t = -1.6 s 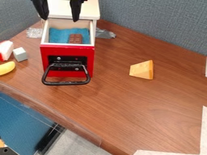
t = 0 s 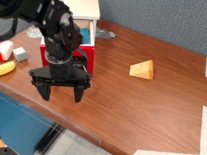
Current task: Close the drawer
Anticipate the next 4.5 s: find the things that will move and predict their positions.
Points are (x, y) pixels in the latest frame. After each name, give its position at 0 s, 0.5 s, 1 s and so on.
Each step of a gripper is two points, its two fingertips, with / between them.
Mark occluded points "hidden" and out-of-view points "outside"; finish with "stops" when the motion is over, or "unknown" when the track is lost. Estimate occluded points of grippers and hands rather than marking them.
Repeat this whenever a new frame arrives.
red drawer with black handle: (68, 49) (68, 48) (68, 45) (69, 36) (69, 28) (69, 28) (69, 28) (69, 28) stops
black robot gripper: (47, 100)/(77, 102) (49, 97)/(78, 97) (52, 89)/(79, 88) (54, 73)/(79, 71) (56, 56)/(80, 54) (54, 55)/(78, 52) (51, 55)/(77, 50) (50, 55)/(76, 50) (51, 58)/(76, 55) (52, 61)/(75, 60)

